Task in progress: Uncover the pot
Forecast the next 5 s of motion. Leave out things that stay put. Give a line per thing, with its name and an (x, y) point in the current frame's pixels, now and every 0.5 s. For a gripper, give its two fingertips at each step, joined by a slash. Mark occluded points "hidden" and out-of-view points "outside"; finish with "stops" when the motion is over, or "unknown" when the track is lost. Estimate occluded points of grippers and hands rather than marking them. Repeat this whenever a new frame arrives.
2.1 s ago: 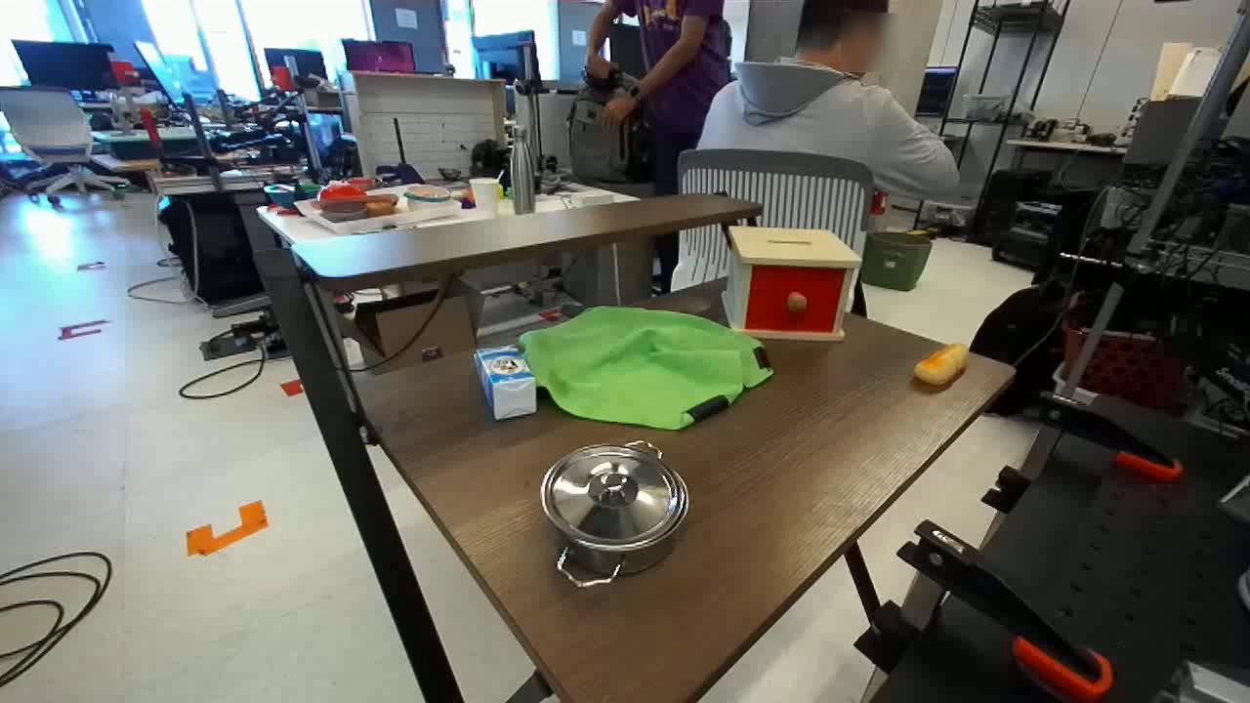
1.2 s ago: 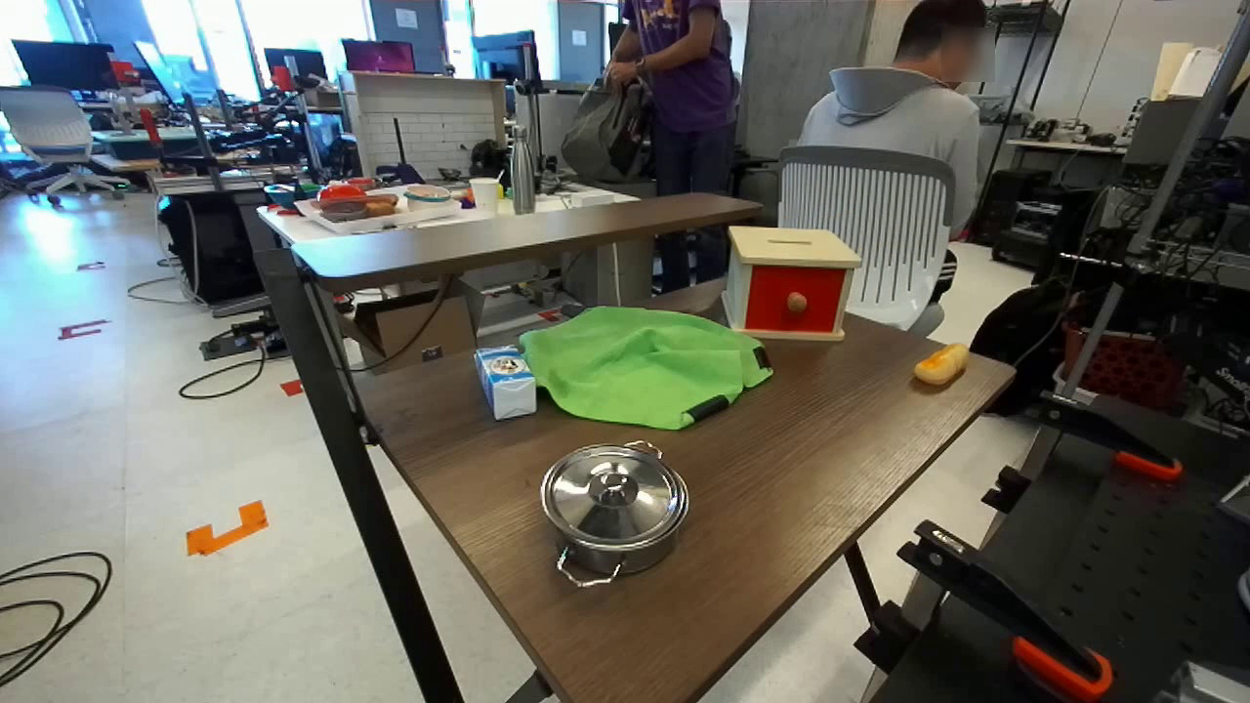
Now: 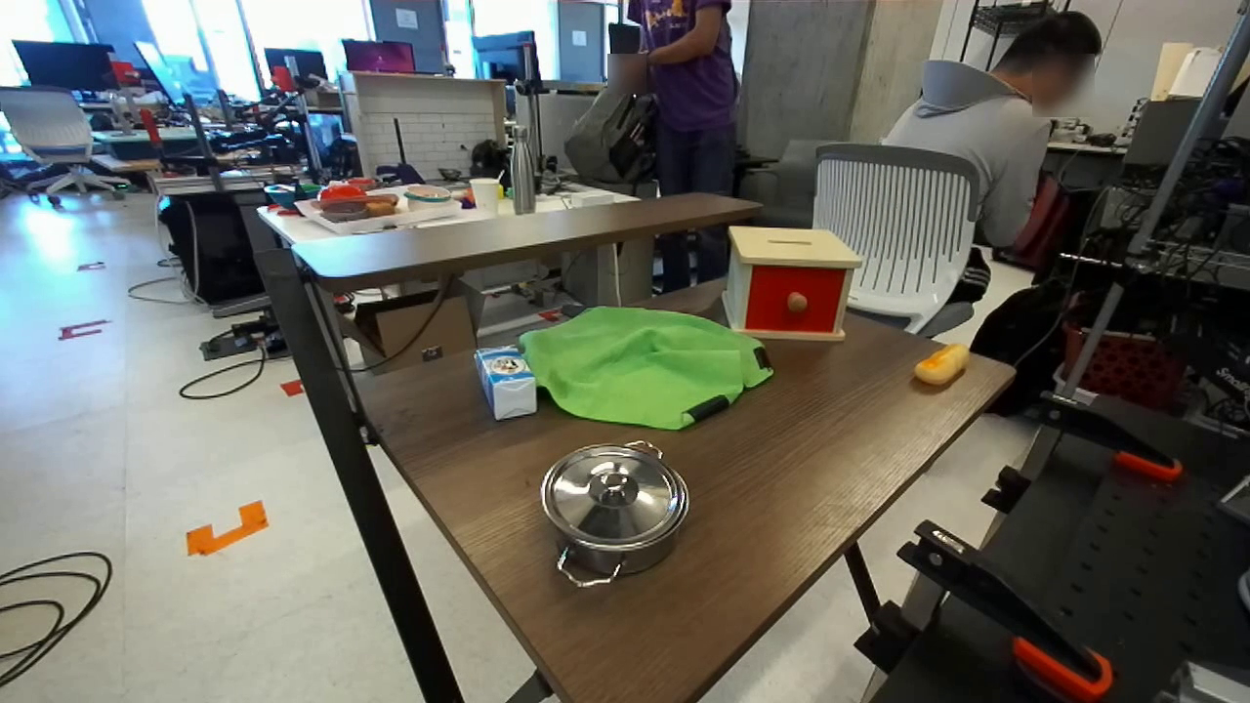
gripper: outside outside (930, 23)/outside (875, 232)/(1109, 248) (815, 330)/(959, 393) (746, 385)/(829, 466) (676, 374)/(695, 468) (668, 386)/(671, 486) (655, 432)/(654, 537) (639, 456)/(634, 562) (630, 445)/(621, 545)

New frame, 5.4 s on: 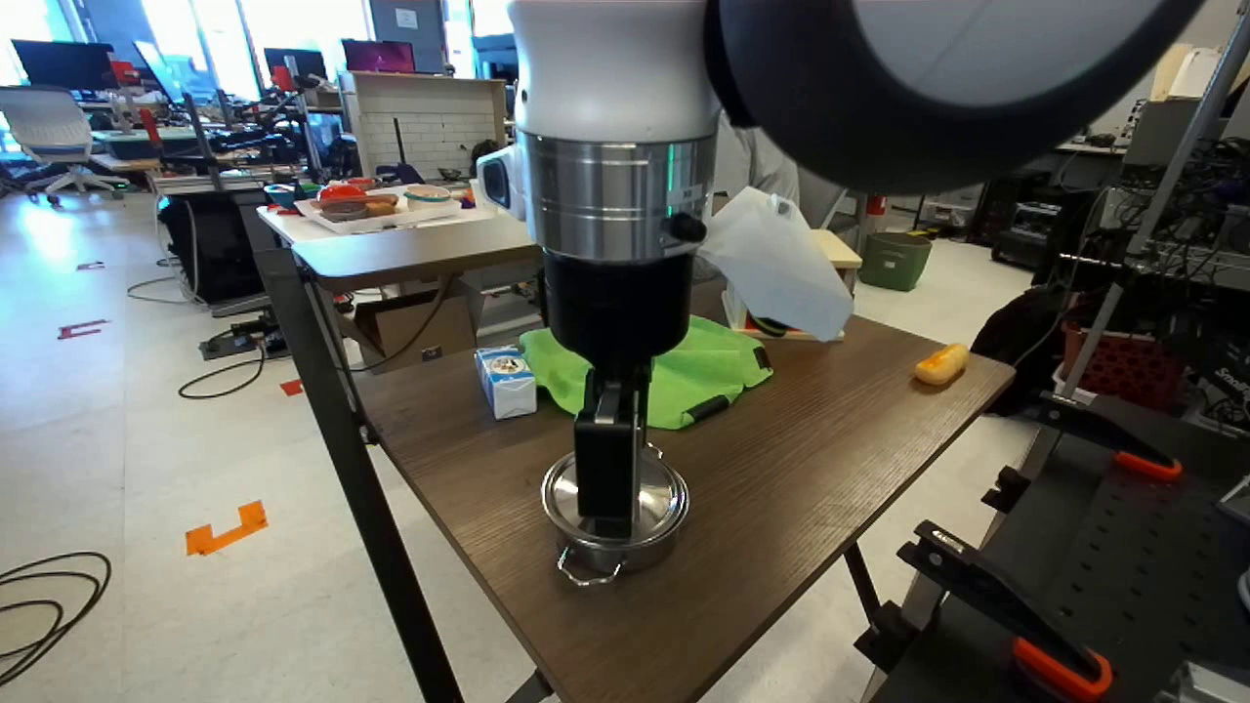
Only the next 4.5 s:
steel pot lid: (613, 494) (605, 493) (600, 487) (622, 452) (696, 478) (765, 501) (782, 483) (796, 473) stops
steel pot with handles: (613, 514) (609, 515) (605, 516) (605, 516) (604, 498) (591, 474) (582, 486) stops
green plush toy: hidden hidden hidden (598, 512) (604, 494) (594, 471) stops
gripper: (626, 435)/(614, 528) (610, 470)/(604, 511) (599, 468)/(595, 487) (619, 435)/(614, 450) (713, 464)/(712, 477) (765, 488)/(765, 502) (781, 471)/(781, 484) (798, 460)/(798, 471) (808, 456)/(807, 469) (812, 448)/(809, 480)

